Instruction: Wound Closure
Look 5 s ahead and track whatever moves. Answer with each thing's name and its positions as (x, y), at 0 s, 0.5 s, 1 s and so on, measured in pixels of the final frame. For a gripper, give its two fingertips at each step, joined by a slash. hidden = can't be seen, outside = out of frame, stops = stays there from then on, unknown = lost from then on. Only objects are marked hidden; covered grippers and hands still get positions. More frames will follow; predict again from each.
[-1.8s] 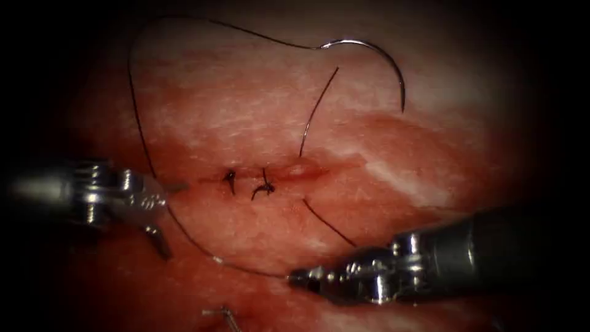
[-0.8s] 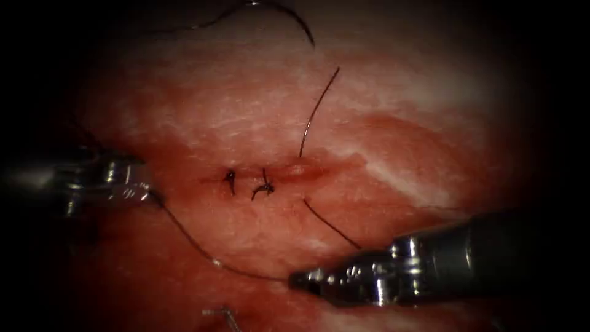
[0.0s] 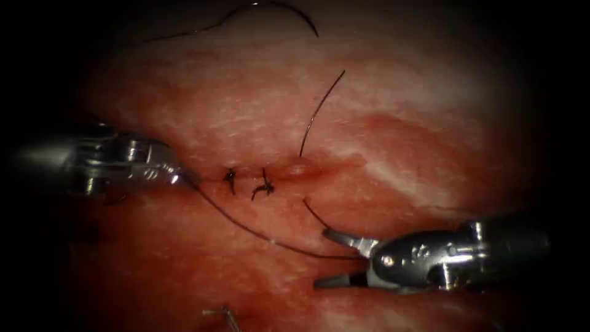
black suture thread: (214, 162) (221, 159) (232, 150) (244, 141) (254, 136) (258, 141) (250, 129) (249, 128) (252, 136) (255, 146) (256, 151)
curved suture needle: (280, 12) (306, 3) hidden hidden hidden hidden hidden hidden hidden hidden hidden
left gripper: (198, 179)/(195, 184) (218, 166)/(215, 173) (242, 166)/(240, 174) (267, 167)/(266, 174) (285, 175)/(284, 182) (282, 198)/(281, 207) (298, 160)/(297, 171) (299, 139)/(298, 149) (286, 147)/(285, 156) (286, 181)/(285, 190) (294, 205)/(294, 214)
right gripper: (324, 233)/(314, 284) (376, 200)/(376, 207) (338, 178)/(331, 200) (299, 156)/(286, 193) (272, 137)/(253, 185) (285, 135)/(263, 180) (274, 161)/(257, 204) (268, 166)/(254, 210) (276, 150)/(259, 193) (287, 140)/(270, 176) (301, 141)/(277, 168)

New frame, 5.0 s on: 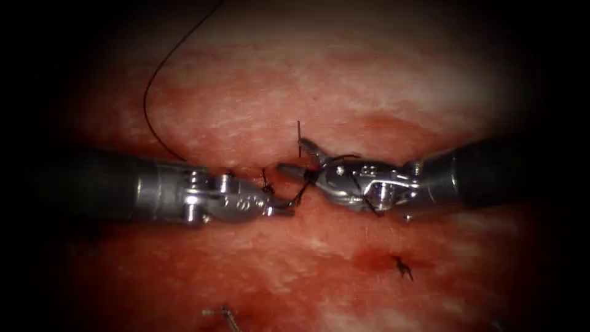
black suture thread: (256, 151) (253, 143) (251, 140) (249, 138) (244, 130) (239, 122) (244, 99) (250, 84) (258, 84) (266, 94) (284, 115)
left gripper: (294, 205)/(294, 214) (299, 189)/(299, 199) (298, 185)/(297, 194) (295, 184)/(294, 193) (279, 160)/(277, 168) (259, 130)/(257, 137) (260, 62)/(257, 68) (265, 10)/(262, 15) outside outside outside
right gripper: (301, 141)/(277, 168) (304, 143)/(278, 161) (305, 139)/(279, 153) (301, 137)/(277, 148) (295, 138)/(280, 147) (289, 141)/(283, 147) (294, 161)/(290, 167) (297, 185)/(294, 191) (301, 202)/(298, 208) (299, 228)/(294, 234) (298, 238)/(293, 244)

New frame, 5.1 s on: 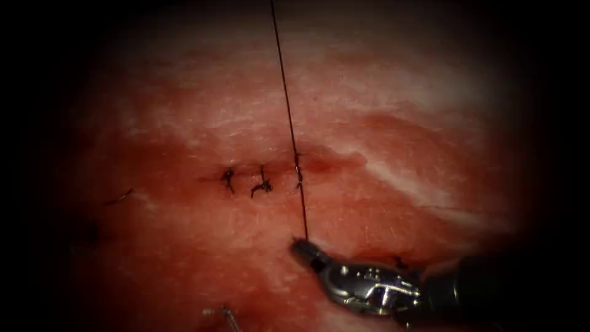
black suture thread: (288, 120) (288, 124) (274, 120) (256, 114) (244, 134) (237, 157) (245, 164) (245, 166) (238, 166) (239, 167) (244, 171)
left gripper: outside outside outside (235, 76)/(234, 84) (248, 121)/(248, 130) (268, 170)/(267, 179) (297, 188)/(296, 197) (303, 187)/(302, 196) (299, 181)/(296, 189) stops
right gripper: (298, 239)/(293, 245) (299, 249)/(295, 255) (321, 233)/(306, 253) (348, 211)/(320, 247) (335, 182)/(320, 205) (311, 153)/(311, 159) (279, 128)/(279, 135) (271, 138)/(273, 145) (283, 161)/(288, 167) (289, 184)/(298, 191) (299, 203)/(322, 219)

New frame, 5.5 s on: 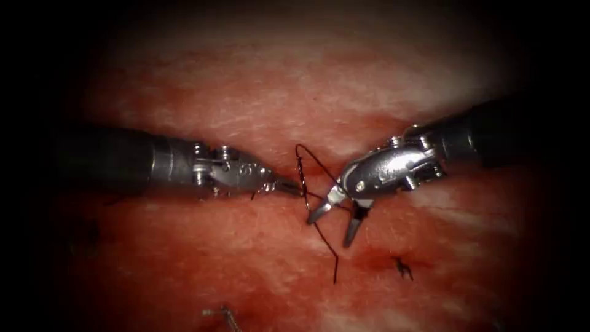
black suture thread: (249, 175) (249, 179) (247, 180) (245, 180) (229, 191) (210, 204) (201, 216) (204, 224) stops
left gripper: (303, 187)/(301, 195) (298, 191)/(295, 199) (295, 194)/(293, 203) (294, 198)/(291, 206) (287, 241)/(285, 248) (280, 295)/(278, 300) (276, 327)/(274, 331) outside outside outside outside
right gripper: (309, 222)/(347, 246) (311, 252)/(347, 270) (314, 260)/(337, 272) (317, 263)/(326, 268) (309, 223)/(314, 227) (297, 171)/(301, 176) (289, 130)/(294, 136) (288, 106)/(292, 113) (280, 80)/(283, 87) (283, 72)/(286, 79) (283, 63)/(289, 95)

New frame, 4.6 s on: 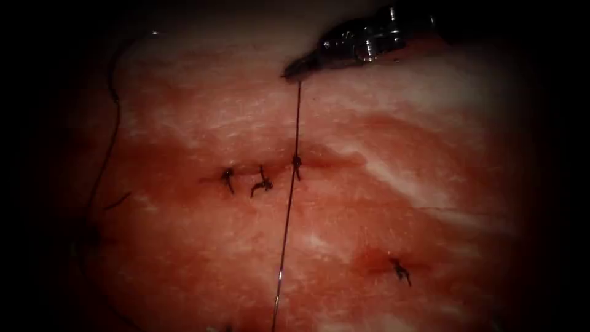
black suture thread: (203, 223) (205, 225) (215, 165) (230, 132) (239, 121) (241, 124) (240, 132) stops
curved suture needle: (132, 44) (135, 42) (128, 19) hidden hidden hidden hidden hidden hidden hidden hidden
left gripper: outside outside (271, 206)/(269, 219) (273, 149)/(273, 162) (284, 119)/(283, 129) (296, 127)/(295, 136) (304, 148)/(303, 156) (313, 159)/(312, 167) (319, 164)/(317, 172) stops
right gripper: (284, 72)/(288, 78) (283, 61)/(289, 99) (336, 82)/(336, 122) (319, 100)/(315, 142) (303, 119)/(299, 153) (301, 122)/(294, 148) (299, 117)/(287, 136) (310, 123)/(296, 139) (321, 121)/(306, 134) (328, 119)/(308, 128) (324, 119)/(303, 125)

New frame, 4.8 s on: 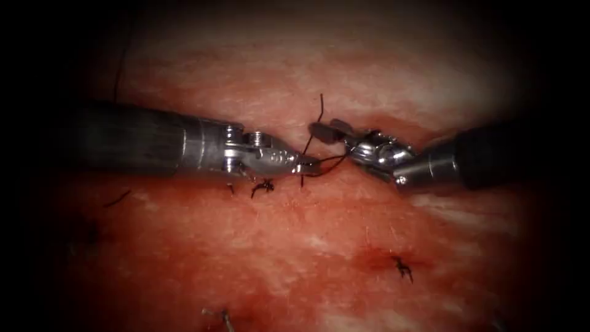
black suture thread: (243, 134) (240, 133) (236, 127) (237, 107) (241, 89) (245, 83) (246, 84) (253, 90) (264, 98) (253, 102) (248, 106)
left gripper: (322, 162)/(320, 172) (319, 163)/(317, 172) (295, 151)/(293, 160) (275, 91)/(273, 97) (263, 42)/(260, 48) (263, 20)/(260, 26) (259, 9)/(256, 14) (262, 4)/(259, 10) (270, 3)/(267, 9) (287, 11)/(285, 20) (301, 19)/(300, 28)
right gripper: (332, 121)/(309, 128) (312, 116)/(293, 121) (317, 110)/(313, 114) (307, 140)/(302, 147) (299, 173)/(295, 182) (301, 192)/(297, 199) (301, 205)/(296, 211) (309, 209)/(298, 228) (324, 207)/(303, 247) (326, 154)/(305, 187) (308, 118)/(287, 147)

